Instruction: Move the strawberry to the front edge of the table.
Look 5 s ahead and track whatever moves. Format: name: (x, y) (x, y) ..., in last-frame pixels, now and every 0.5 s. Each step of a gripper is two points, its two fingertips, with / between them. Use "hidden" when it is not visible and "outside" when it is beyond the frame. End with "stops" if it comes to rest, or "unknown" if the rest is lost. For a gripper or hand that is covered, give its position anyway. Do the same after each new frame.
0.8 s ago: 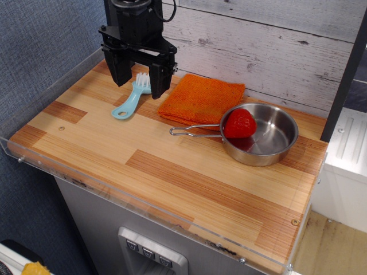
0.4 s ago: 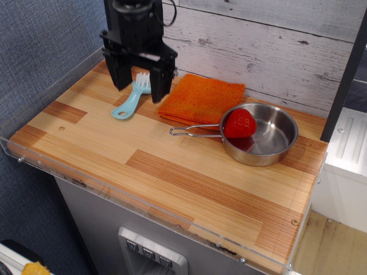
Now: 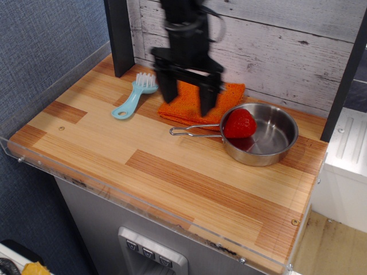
red strawberry: (240, 124) (240, 125) (244, 127) (246, 129) (243, 131) (209, 102) (129, 78) (58, 95) (58, 114) (63, 131) (69, 140)
black robot gripper: (170, 101)/(206, 115) (213, 111)/(248, 126) (224, 120)/(257, 136) (232, 128)/(263, 144) (229, 133)/(258, 147) (196, 104)/(223, 116) (117, 80)/(144, 91) (46, 99)/(72, 108) (45, 119)/(70, 128) (50, 135)/(76, 143) (54, 126)/(87, 138)

